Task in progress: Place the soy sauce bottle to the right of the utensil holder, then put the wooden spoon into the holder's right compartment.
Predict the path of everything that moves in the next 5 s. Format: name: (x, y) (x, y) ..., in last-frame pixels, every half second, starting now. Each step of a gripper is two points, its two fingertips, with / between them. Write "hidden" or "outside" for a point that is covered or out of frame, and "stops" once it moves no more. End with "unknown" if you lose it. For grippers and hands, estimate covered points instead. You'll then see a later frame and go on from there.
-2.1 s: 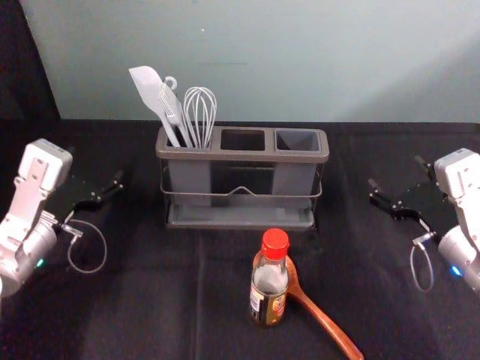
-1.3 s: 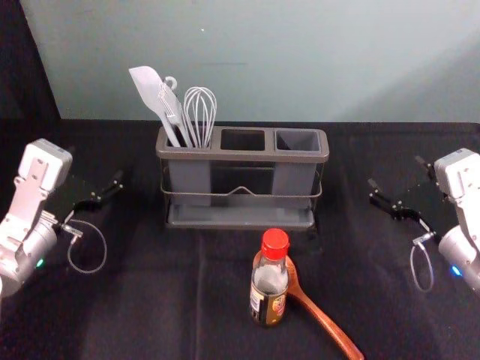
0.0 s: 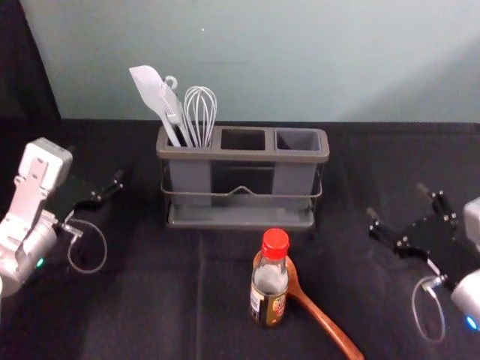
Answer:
soy sauce bottle with red cap: (270, 281) (270, 281) (270, 281) (270, 281) (271, 279) (277, 271) (282, 264) (325, 239) (369, 215) (366, 189) (357, 181)
robot's right gripper: (373, 213)/(420, 189) (351, 237)/(395, 207) (298, 263)/(338, 227) (255, 258)/(295, 219) (244, 253)/(277, 220) (254, 247)/(270, 231) (272, 229)/(289, 213) (338, 199)/(356, 186) (378, 177)/(396, 167) (369, 147)/(386, 139) (359, 141)/(375, 135)

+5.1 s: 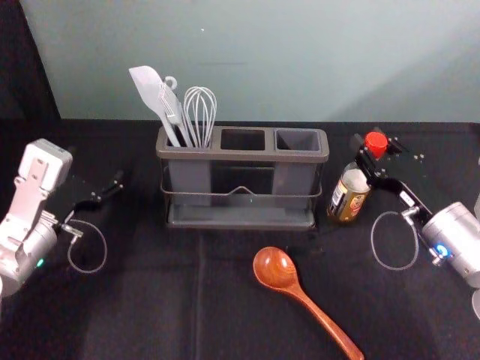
soy sauce bottle with red cap: (355, 181) (349, 180) (343, 182) stops
robot's right gripper: (359, 140)/(374, 134) (352, 140)/(368, 134) (346, 143)/(370, 134) (360, 125)/(403, 109) (326, 175)/(371, 152) (278, 242)/(319, 215) (276, 242)/(316, 215) (277, 251)/(317, 223) (268, 272)/(308, 242) (260, 283)/(299, 254) (259, 284)/(297, 256)

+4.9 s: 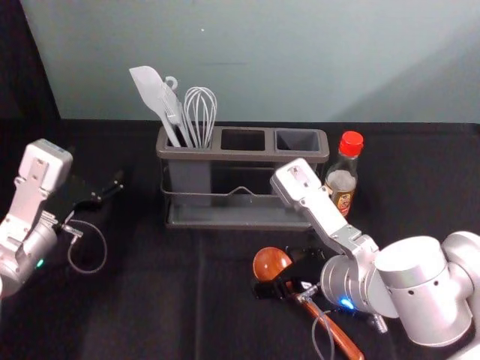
wooden spoon: (301, 297) (301, 297) (301, 297) (301, 296) (327, 265) (363, 203) (371, 174) (371, 170) (359, 158) (333, 119) (315, 68)
robot's right gripper: (259, 284)/(297, 256) (258, 283)/(296, 256) (255, 285)/(292, 257) (257, 281)/(290, 258) (282, 241)/(318, 217) (323, 175)/(368, 151) (342, 142)/(390, 119) (340, 144)/(386, 120) (337, 141)/(383, 117) (294, 85)/(336, 60) (286, 27)/(329, 1)

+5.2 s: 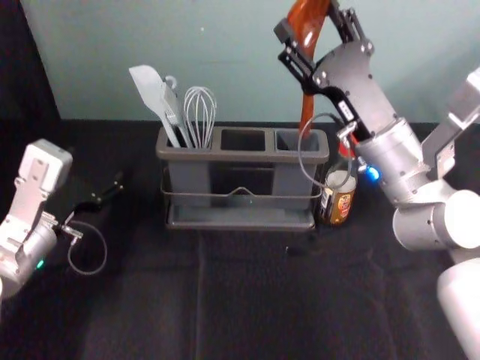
wooden spoon: (308, 48) (308, 94) (305, 124) (299, 140) (287, 139) stops
robot's right gripper: (284, 26)/(326, 1) (290, 69)/(327, 48) (290, 100)/(324, 82) (291, 102)/(331, 81) (357, 35)/(407, 14) (397, 77)/(449, 65) (384, 138)/(430, 128) (384, 146)/(429, 135) stops

